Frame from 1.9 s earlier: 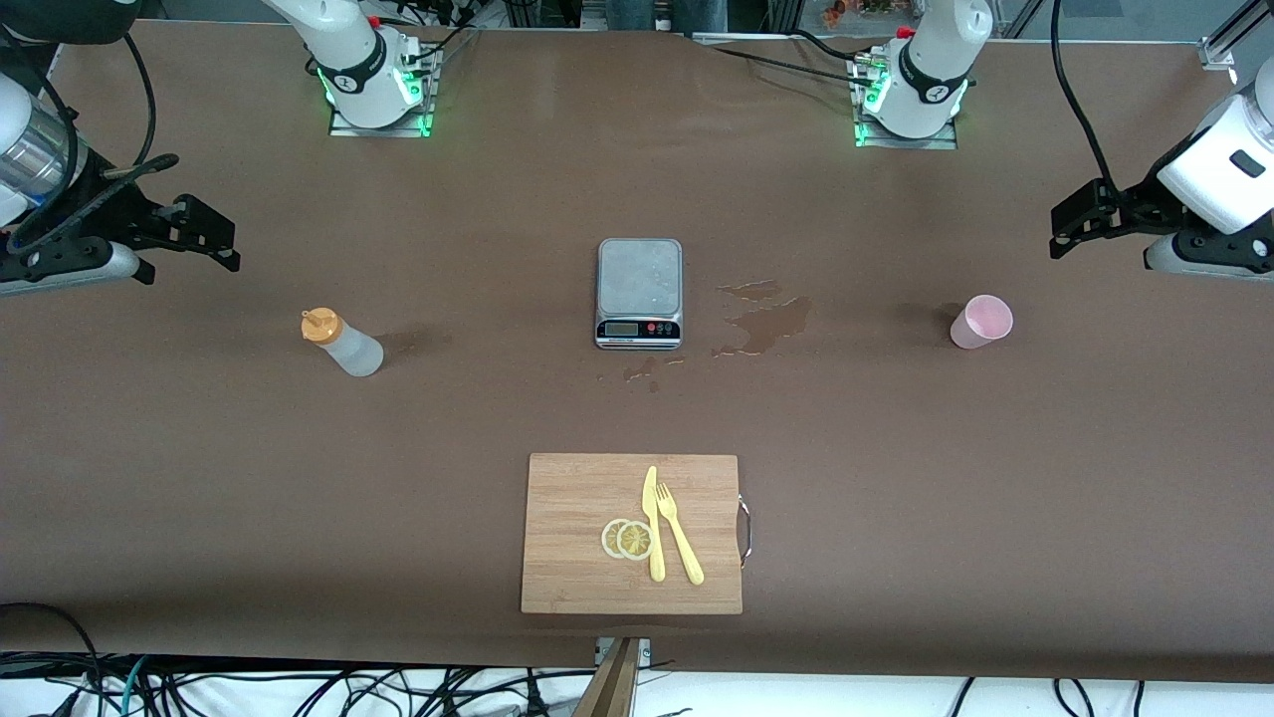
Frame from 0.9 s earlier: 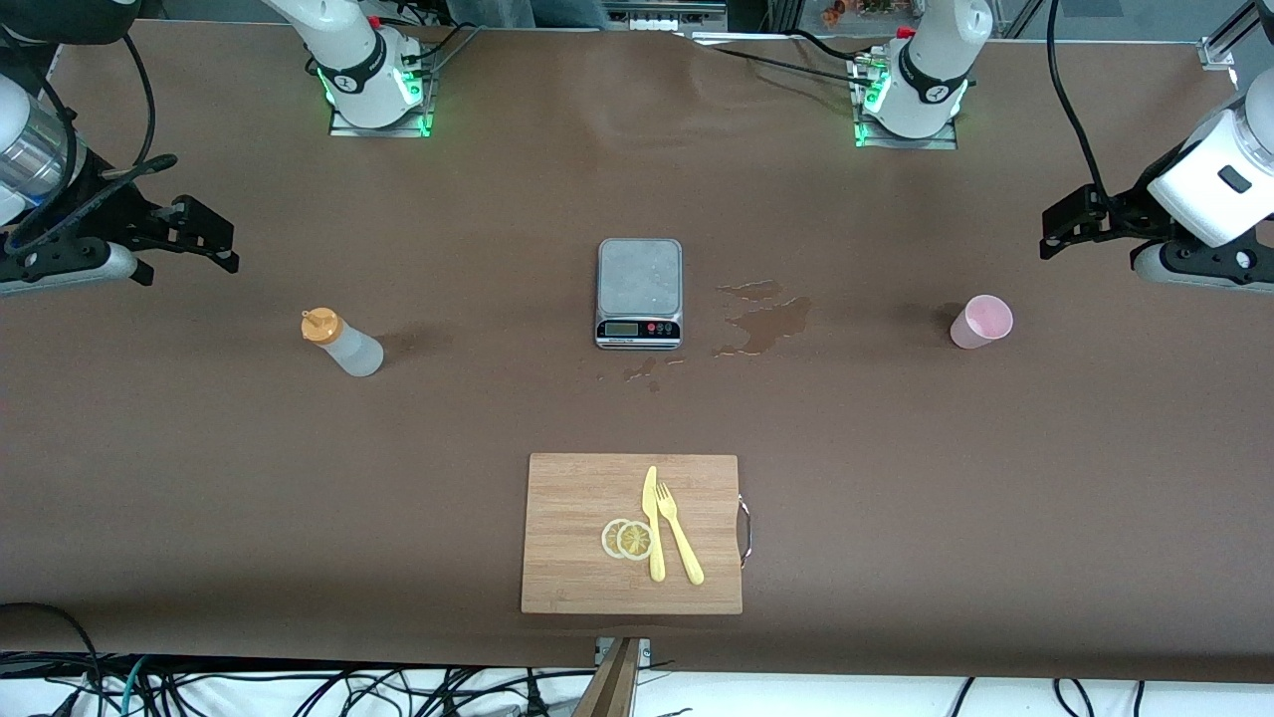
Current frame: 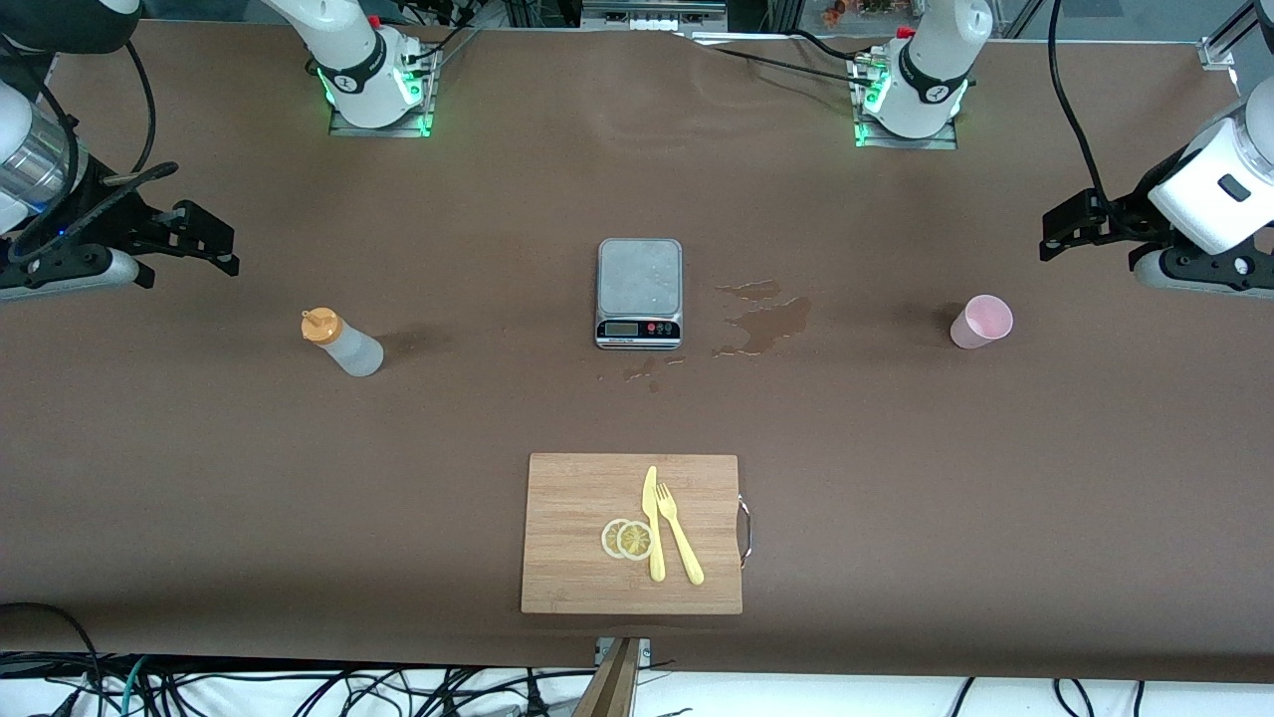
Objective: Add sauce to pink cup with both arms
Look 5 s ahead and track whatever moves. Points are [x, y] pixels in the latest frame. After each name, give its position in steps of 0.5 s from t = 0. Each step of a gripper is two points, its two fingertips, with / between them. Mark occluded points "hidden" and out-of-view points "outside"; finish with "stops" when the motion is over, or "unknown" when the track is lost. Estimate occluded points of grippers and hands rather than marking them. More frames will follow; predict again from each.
robot's left gripper: [1046, 251]/[1128, 261] [1042, 250]/[1123, 260] [1041, 251]/[1122, 260] [1042, 251]/[1123, 260] [1044, 253]/[1125, 261] [1047, 262]/[1127, 269] [1045, 287]/[1121, 292] [1019, 319]/[1088, 328] [1023, 327]/[1083, 339] [1028, 328]/[1086, 341] [1011, 335]/[1066, 348]

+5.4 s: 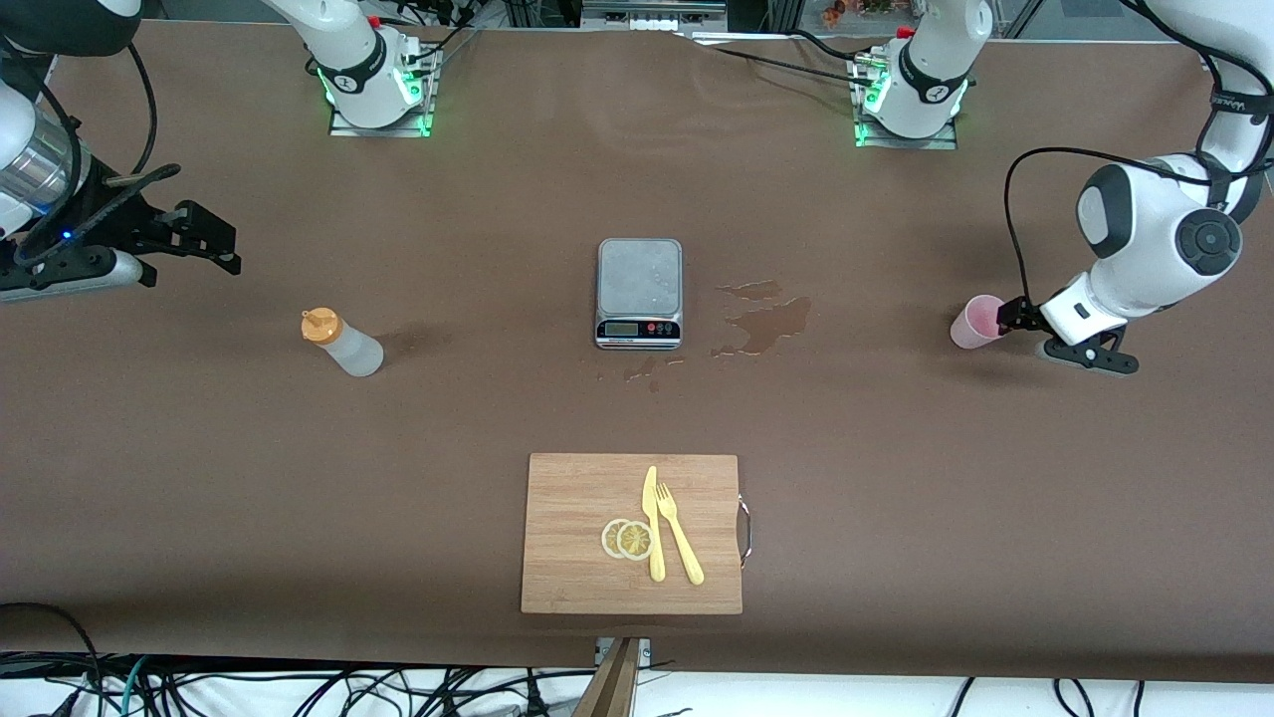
pink cup: [981, 321] [981, 327] [980, 332] [979, 338] [884, 340] [806, 322] [730, 303] [654, 283] stops
robot's left gripper: [1002, 331]/[1057, 344] [994, 328]/[1026, 337] [1005, 336]/[1007, 337] [1005, 346]/[1007, 347] [915, 347]/[917, 347] [729, 311]/[731, 311] [653, 272]/[655, 272] [664, 277]/[666, 277] [647, 268]/[674, 267] [688, 261]/[749, 257] [820, 275]/[889, 261]

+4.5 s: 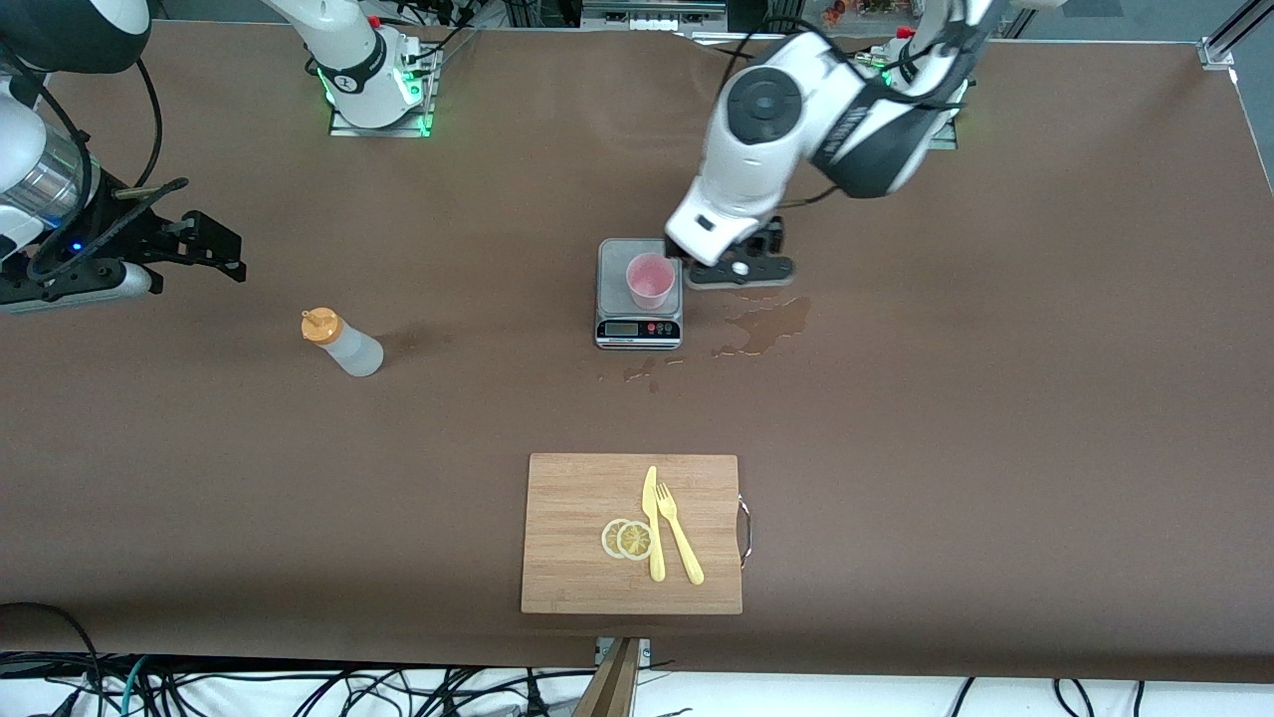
robot's left gripper: [687, 261]/[749, 257] [820, 275]/[889, 261] [921, 282]/[997, 275] [1097, 259]/[1185, 269] [1077, 235]/[1163, 252] [1071, 250]/[1156, 267] [1063, 258]/[1146, 276] [1061, 254]/[1144, 272] [1046, 253]/[1127, 273] [1087, 293]/[1163, 304] [1101, 283]/[1185, 297]
robot's right gripper: [162, 287]/[239, 276] [159, 289]/[237, 279] [155, 290]/[232, 280] [147, 292]/[226, 283] [150, 303]/[230, 293] [169, 304]/[248, 293] [205, 293]/[281, 278] [273, 298]/[339, 270] [255, 316]/[302, 266] [246, 339]/[267, 276] [271, 355]/[272, 295]

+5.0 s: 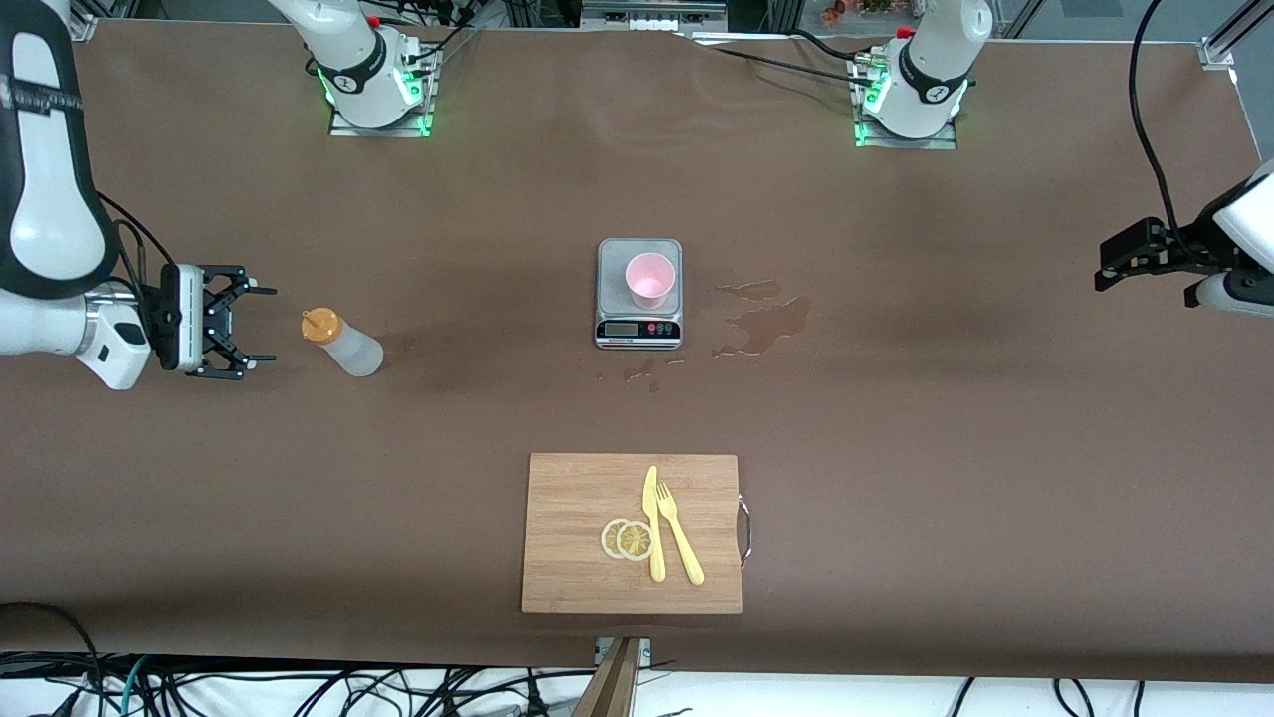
sauce bottle with orange cap: [344, 343] [344, 343] [344, 343] [344, 343] [344, 343] [345, 342] [347, 339] [350, 336] [353, 342] [369, 343] [408, 336]
robot's left gripper: [1101, 283]/[1184, 297] [1097, 285]/[1184, 302] [1062, 286]/[1148, 308] [1075, 279]/[1162, 300] [1076, 278]/[1162, 298] [1073, 274]/[1159, 295] [1078, 275]/[1164, 295] [1078, 273]/[1163, 288] stops
robot's right gripper: [271, 355]/[272, 295] [296, 357]/[289, 302] [328, 361]/[318, 311] [335, 363]/[327, 314] [338, 367]/[334, 317] [343, 365]/[340, 316] [349, 364]/[345, 317] [357, 355]/[354, 325] [361, 361]/[358, 337] [365, 362]/[362, 337] [401, 357]/[399, 332]

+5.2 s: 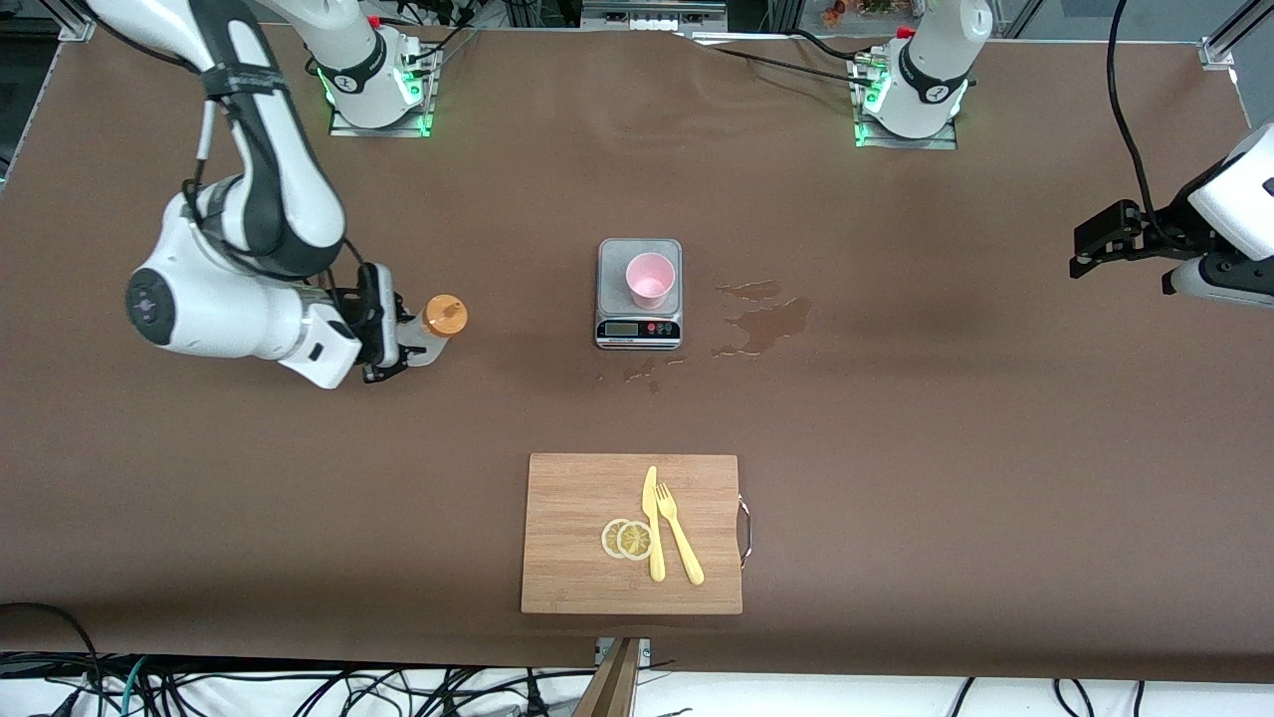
sauce bottle with orange cap: [428, 333] [476, 317] [508, 304] [528, 294] [539, 287] [555, 283] stops
robot's right gripper: [418, 351]/[416, 325] [454, 339]/[453, 313] [483, 323]/[484, 298] [502, 316]/[502, 291] [511, 305]/[511, 280] [530, 293]/[530, 268] [528, 296]/[528, 271] stops

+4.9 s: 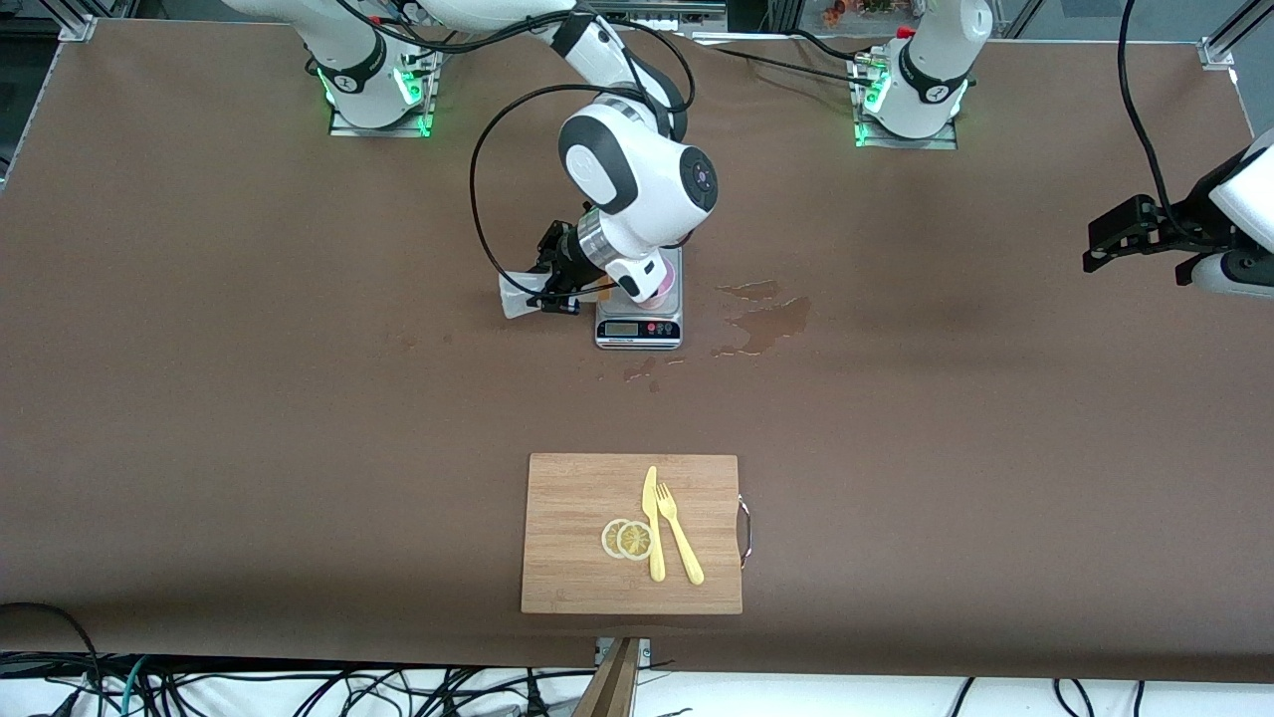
sauce bottle with orange cap: [559, 291] [561, 291] [559, 289] [560, 286] [563, 283] [564, 283] [565, 281] [555, 278] [534, 280] [510, 290] [480, 307]
robot's right gripper: [530, 304]/[529, 279] [534, 305]/[532, 280] [530, 304]/[528, 279] [530, 298]/[529, 273] [536, 295]/[535, 270] [537, 295]/[534, 269] [539, 289]/[540, 264] [532, 280]/[535, 257] [514, 281]/[520, 256] [471, 294]/[478, 267] [433, 318]/[440, 291]

